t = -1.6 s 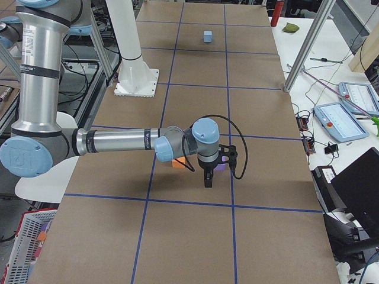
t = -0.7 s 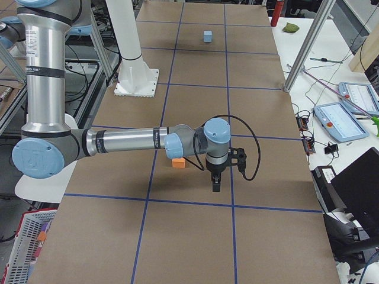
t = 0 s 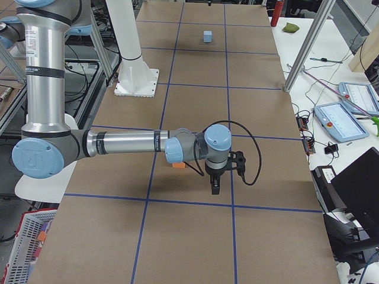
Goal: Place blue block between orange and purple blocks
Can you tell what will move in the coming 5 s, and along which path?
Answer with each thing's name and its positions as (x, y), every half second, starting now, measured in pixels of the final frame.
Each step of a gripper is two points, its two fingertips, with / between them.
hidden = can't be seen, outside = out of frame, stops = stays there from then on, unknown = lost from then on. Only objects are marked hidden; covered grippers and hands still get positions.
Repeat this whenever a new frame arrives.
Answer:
light blue block: (208, 37) (208, 37) (208, 37) (208, 37) (208, 36) (208, 35) (209, 37) (208, 46) (205, 63) (201, 80) (199, 91)
robot's left gripper: (211, 1)/(210, 5) (211, 14)/(211, 18) (208, 25)/(208, 31) (209, 29)/(209, 35) (209, 33)/(209, 38) (208, 35)/(208, 39) (210, 33)/(210, 37) (205, 47)/(204, 52) (200, 75)/(199, 80) (199, 88)/(199, 94) (202, 85)/(201, 94)
robot's right gripper: (213, 172)/(214, 191) (210, 171)/(212, 191) (210, 171)/(212, 191) (210, 171)/(212, 191) (211, 170)/(212, 190) (211, 169)/(213, 189) (211, 169)/(213, 189) (211, 168)/(213, 188) (211, 167)/(213, 186) (211, 166)/(213, 185) (210, 163)/(213, 182)

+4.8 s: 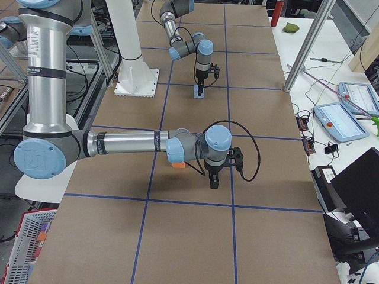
robot's left gripper: (200, 87)/(200, 95) (207, 75)/(208, 83) (209, 51)/(209, 57) (211, 28)/(210, 34) (213, 19)/(211, 24) stops
robot's right gripper: (210, 165)/(212, 184) (213, 149)/(217, 167) (217, 110)/(219, 125) (212, 82)/(211, 95) (208, 75)/(206, 87) (205, 76)/(203, 88) (202, 79)/(201, 90) (200, 82)/(200, 92) (200, 85)/(200, 94) (200, 87)/(200, 95) (202, 84)/(202, 90)

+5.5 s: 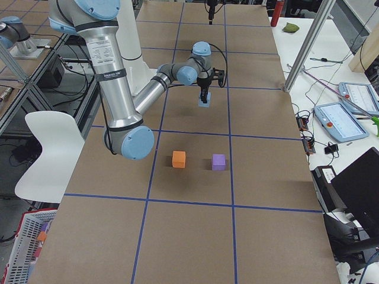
light blue block: (204, 99) (201, 123) (200, 141) (200, 151) (200, 156) (199, 161) stops
robot's right gripper: (206, 96)/(205, 103) (202, 120)/(201, 127) (202, 137)/(201, 145) (202, 151)/(202, 159) (202, 158)/(202, 166) (201, 156)/(200, 164) (199, 156)/(199, 164) (198, 158)/(197, 166) (199, 153)/(198, 166) (205, 146)/(204, 162) (212, 150)/(212, 168)

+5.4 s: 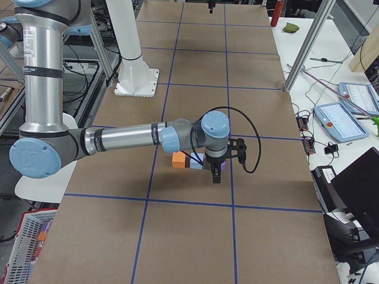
robot's left gripper: (214, 6)/(211, 12) outside/(213, 3) outside outside outside outside outside stops
robot's right gripper: (215, 160)/(216, 180) (211, 166)/(212, 186) (211, 165)/(212, 185) (212, 164)/(214, 183) (210, 169)/(212, 189) (211, 167)/(212, 187) (210, 163)/(212, 183) (211, 162)/(213, 182) (212, 161)/(214, 181) (213, 163)/(215, 183) (211, 165)/(213, 186)

